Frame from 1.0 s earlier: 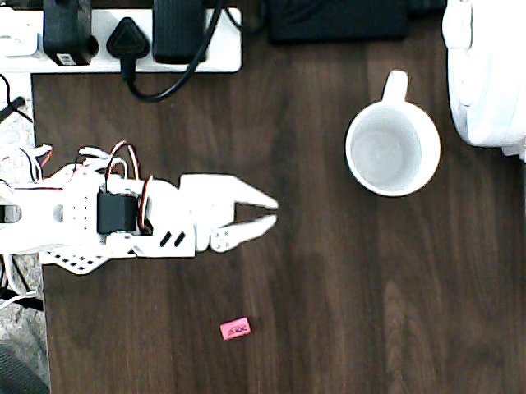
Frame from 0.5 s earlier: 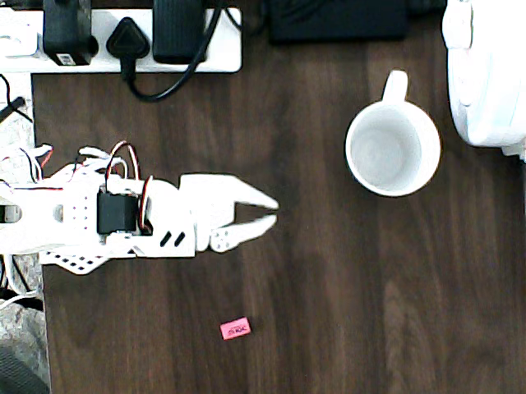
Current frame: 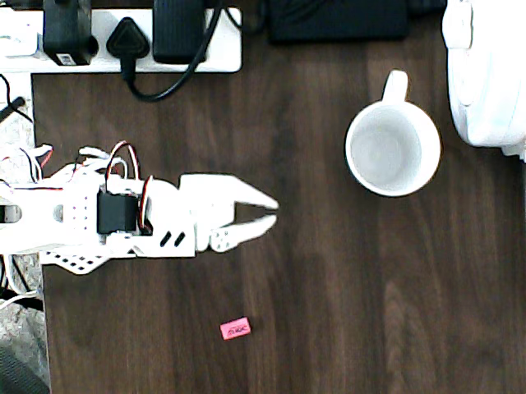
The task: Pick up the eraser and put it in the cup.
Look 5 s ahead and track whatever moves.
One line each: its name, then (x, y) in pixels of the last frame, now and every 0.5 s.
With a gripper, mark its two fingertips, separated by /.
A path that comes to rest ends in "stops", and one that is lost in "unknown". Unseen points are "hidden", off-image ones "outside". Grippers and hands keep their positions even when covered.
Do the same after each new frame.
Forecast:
pink eraser: (235, 328) (235, 328) (235, 328) (235, 328) (235, 328) (235, 328) (241, 328) (249, 326) (255, 326) (343, 223) (405, 153)
white robot gripper: (278, 206)/(276, 217) (278, 206)/(276, 217) (278, 206)/(276, 217) (271, 227)/(269, 236) (259, 268)/(249, 285) (247, 312)/(226, 340) (246, 319)/(228, 344) (248, 317)/(237, 335) (249, 316)/(242, 329) (337, 213)/(335, 234) (397, 145)/(399, 168)

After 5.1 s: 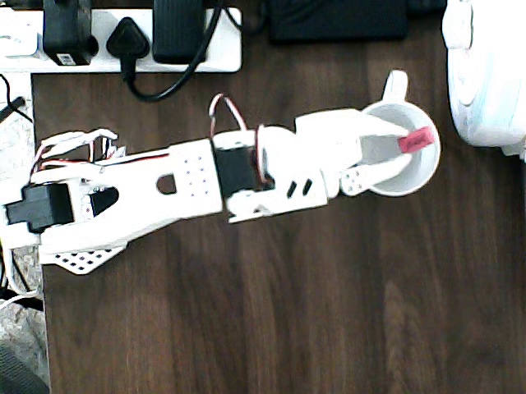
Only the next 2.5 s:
pink eraser: (416, 140) (402, 146) (372, 148) (365, 149) stops
white robot gripper: (408, 133)/(410, 156) (395, 138)/(395, 162) (390, 131)/(389, 144) (315, 177)/(313, 188) (281, 207)/(279, 216) (278, 204)/(276, 213)

